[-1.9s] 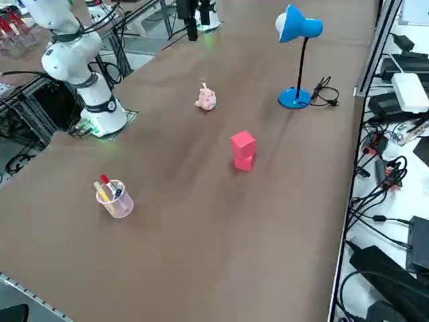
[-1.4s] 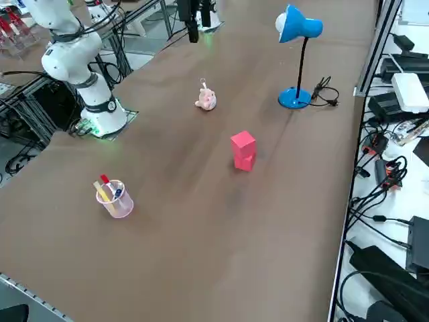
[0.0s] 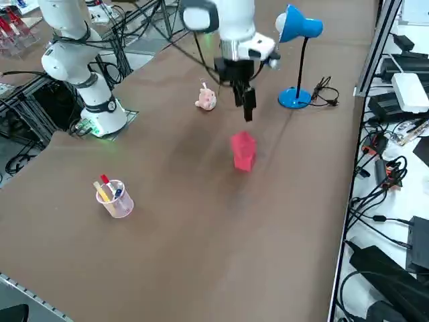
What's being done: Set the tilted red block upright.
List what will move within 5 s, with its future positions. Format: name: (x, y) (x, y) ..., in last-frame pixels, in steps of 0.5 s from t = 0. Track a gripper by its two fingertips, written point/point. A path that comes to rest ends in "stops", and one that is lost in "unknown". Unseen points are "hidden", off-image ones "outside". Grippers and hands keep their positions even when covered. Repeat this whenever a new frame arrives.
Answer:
gripper: (248, 121)/(239, 106) (247, 137)/(234, 123) (250, 140)/(235, 126) (250, 143)/(236, 129) stops

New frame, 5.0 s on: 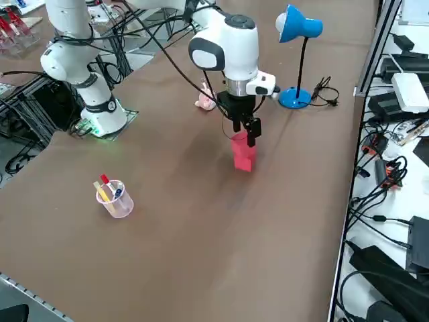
gripper: (251, 145)/(237, 131) (251, 148)/(237, 133) (250, 152)/(237, 139) (251, 151)/(241, 140) (247, 152)/(243, 138) (243, 150)/(245, 135) (243, 145)/(249, 131) (243, 143)/(250, 130) (241, 149)/(248, 136) stops

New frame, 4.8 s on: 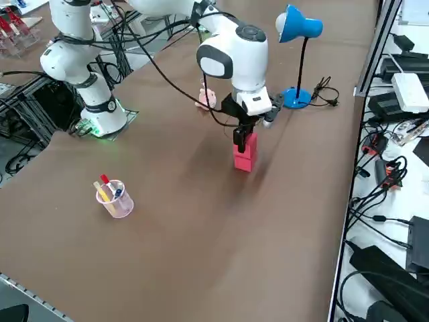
gripper: (242, 151)/(249, 138) (241, 152)/(249, 139) (241, 152)/(248, 140) (241, 152)/(249, 140) (242, 152)/(249, 140) (242, 152)/(249, 140) (242, 153)/(249, 140) (240, 155)/(249, 138) (241, 155)/(251, 138) (246, 150)/(255, 133) (250, 138)/(259, 120)

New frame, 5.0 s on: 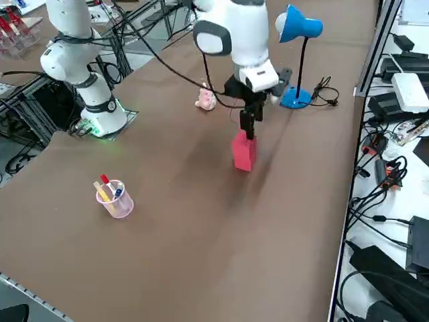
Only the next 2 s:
gripper: (250, 138)/(259, 120) (246, 111)/(255, 93) (231, 77)/(241, 59) (212, 55)/(222, 37) (198, 42)/(212, 26)

